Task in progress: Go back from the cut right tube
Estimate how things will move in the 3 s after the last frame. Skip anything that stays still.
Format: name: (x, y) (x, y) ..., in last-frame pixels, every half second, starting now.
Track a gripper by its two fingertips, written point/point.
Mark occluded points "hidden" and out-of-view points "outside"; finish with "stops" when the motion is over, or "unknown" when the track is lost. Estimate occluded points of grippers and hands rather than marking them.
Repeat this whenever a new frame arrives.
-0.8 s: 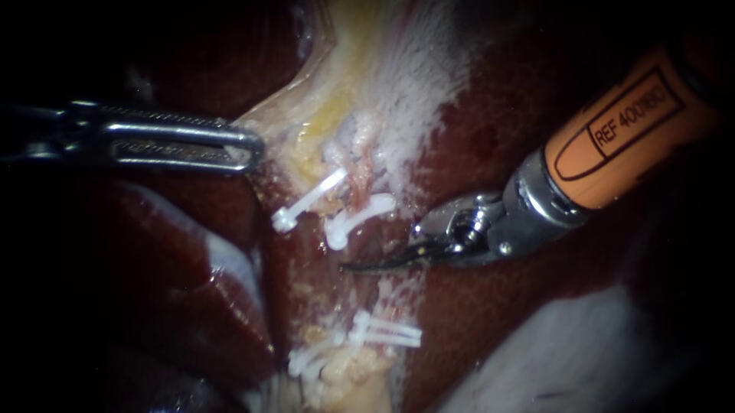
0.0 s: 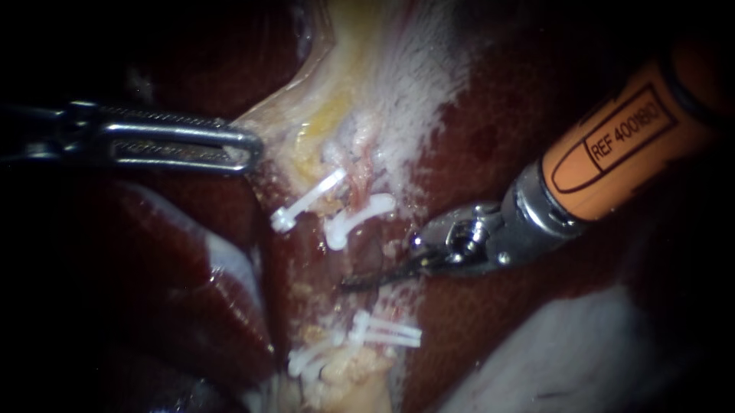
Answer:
left gripper (forceps): (260, 142)/(262, 158) (259, 142)/(261, 158) (254, 138)/(257, 154) (253, 136)/(256, 152) (267, 146)/(270, 161) (281, 155)/(284, 170) (289, 161)/(293, 176)
right gripper (curved scissors): (338, 287)/(338, 290) (361, 273)/(356, 309) (400, 253)/(400, 305) (436, 233)/(443, 295) (444, 224)/(453, 287) (452, 214)/(464, 279) (457, 209)/(470, 274)

